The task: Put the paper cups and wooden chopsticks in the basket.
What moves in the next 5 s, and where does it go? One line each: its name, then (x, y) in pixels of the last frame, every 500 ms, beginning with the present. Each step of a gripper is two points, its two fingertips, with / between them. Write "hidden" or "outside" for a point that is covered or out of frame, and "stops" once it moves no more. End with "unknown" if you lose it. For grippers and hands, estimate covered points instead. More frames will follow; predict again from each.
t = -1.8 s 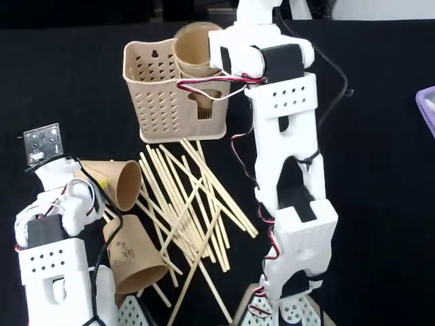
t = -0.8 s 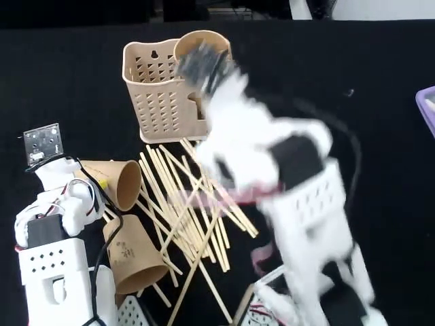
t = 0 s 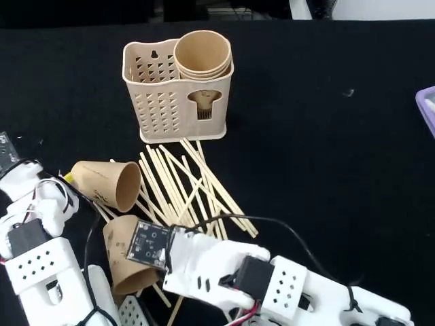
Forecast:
brown paper cup: (133, 255) (130, 258) (126, 256) (130, 244) (186, 217) (256, 186) (256, 181) (277, 115) (239, 80) (200, 46) (204, 42)
wooden chopstick: (170, 237) (169, 236) (165, 235) (154, 231) (146, 230) (140, 230) stops
right gripper: (162, 270)/(170, 249) (155, 278)/(162, 257) (151, 277)/(155, 266) (157, 249)/(162, 241) (211, 215)/(218, 211) (277, 181)/(285, 179) (276, 174)/(284, 171) (299, 111)/(309, 109) (259, 77)/(269, 74) (220, 42)/(229, 39) (223, 36)/(233, 34)

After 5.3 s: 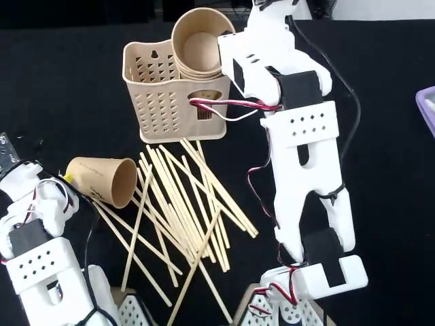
brown paper cup: (203, 42) (204, 39) (204, 53) (203, 62) stops
brown paper cup: (103, 181) (103, 181) (103, 181) (103, 181) (103, 181) (103, 181) (103, 181) (103, 179) (104, 176) (90, 172) (80, 167)
left gripper: (71, 178)/(63, 185) (71, 178)/(63, 185) (71, 178)/(63, 185) (71, 178)/(63, 185) (70, 171)/(60, 178) (102, 170)/(80, 175) (126, 180)/(96, 178) (119, 179)/(96, 177) (107, 171)/(94, 170) (84, 164)/(75, 165) (71, 159)/(62, 161)
right gripper: (224, 37)/(234, 35) (222, 32)/(231, 30) (220, 32)/(238, 28) (223, 61)/(245, 55) (248, 95)/(270, 89) (284, 116)/(305, 112) (297, 126)/(318, 122) (296, 128)/(318, 125) (296, 129)/(318, 125) (293, 137)/(315, 134) (291, 144)/(312, 141)

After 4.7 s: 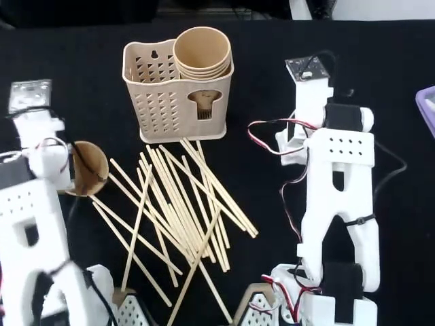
brown paper cup: (80, 169) (80, 166) (66, 131) (82, 71) (155, 39) (195, 42) (199, 47) (205, 45) (210, 35) (208, 40) (205, 48)
left gripper: (72, 162)/(63, 164) (71, 157)/(62, 160) (53, 125)/(44, 128) (68, 71)/(58, 73) (138, 39)/(128, 40) (178, 45)/(168, 44) (186, 51)/(174, 47) (200, 32)/(179, 33) (209, 14)/(183, 18) stops
right gripper: (291, 143)/(313, 139) (290, 145)/(312, 141) (283, 159)/(304, 158) (268, 174)/(288, 173) (261, 178)/(280, 177) stops

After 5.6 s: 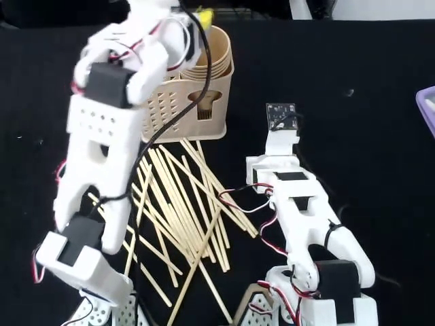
wooden chopstick: (217, 189) (217, 189) (217, 189) (217, 189) (217, 189) (217, 189) (214, 190) (215, 190) (214, 190) (211, 194) (207, 200)
left gripper: (212, 14)/(185, 15) (116, 58)/(92, 60) (76, 136)/(60, 141) (99, 176)/(83, 182) stops
right gripper: (261, 178)/(281, 177) (261, 178)/(281, 177) (261, 178)/(281, 177) (241, 187)/(260, 181) (224, 191)/(242, 181) (217, 192)/(235, 180) (219, 198)/(228, 191) (218, 199)/(228, 192) (215, 198)/(225, 191) (216, 195)/(225, 188) (225, 190)/(232, 185)

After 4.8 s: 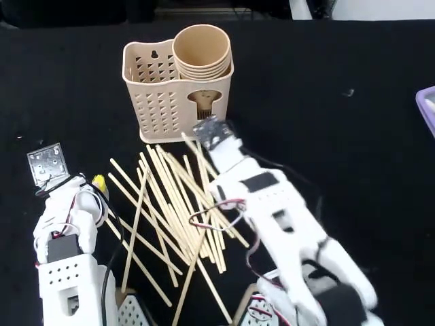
wooden chopstick: (191, 270) (191, 270) (191, 270) (191, 270) (191, 270) (191, 270) (191, 270) (193, 270) (201, 264) (215, 253) (215, 253)
wooden chopstick: (219, 181) (222, 172) (213, 188) (213, 192) stops
right gripper: (222, 191)/(229, 185) (229, 190)/(237, 184) (217, 200)/(225, 193) (206, 209)/(220, 197) (203, 216)/(217, 204) (201, 224)/(215, 210) (198, 231)/(213, 217) (193, 229)/(208, 215) (195, 213)/(208, 201) (199, 190)/(211, 182) (207, 164)/(219, 157)

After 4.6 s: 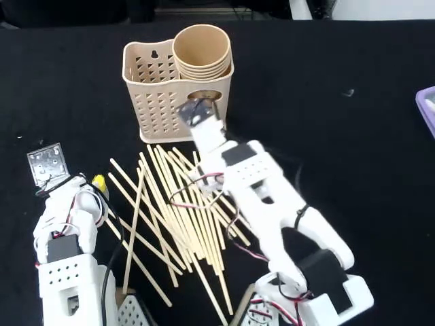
wooden chopstick: (134, 232) (134, 232) (134, 232) (134, 232) (134, 232) (134, 232) (125, 232) stops
wooden chopstick: (215, 253) (215, 253) (215, 253) (215, 253) (215, 253) (213, 254) (209, 257) stops
wooden chopstick: (196, 192) (196, 192) (196, 192) (196, 192) (196, 192) (189, 196) (205, 192) (224, 191) (228, 194) stops
wooden chopstick: (209, 198) (209, 198) (209, 198) (209, 198) (209, 198) (200, 200) (214, 195) (232, 192) (236, 192) (236, 192) (231, 195)
wooden chopstick: (215, 192) (215, 192) (215, 192) (215, 192) (215, 192) (210, 196) (225, 195) (245, 191) (250, 191) (250, 191) (240, 193)
right gripper: (204, 179)/(215, 172) (207, 160)/(220, 153) (193, 177)/(206, 162) (205, 211)/(218, 194) (213, 226)/(226, 206) (215, 221)/(224, 204) (237, 212)/(244, 200) (257, 211)/(267, 196) (243, 212)/(256, 193) (233, 211)/(247, 191) (230, 206)/(240, 192)

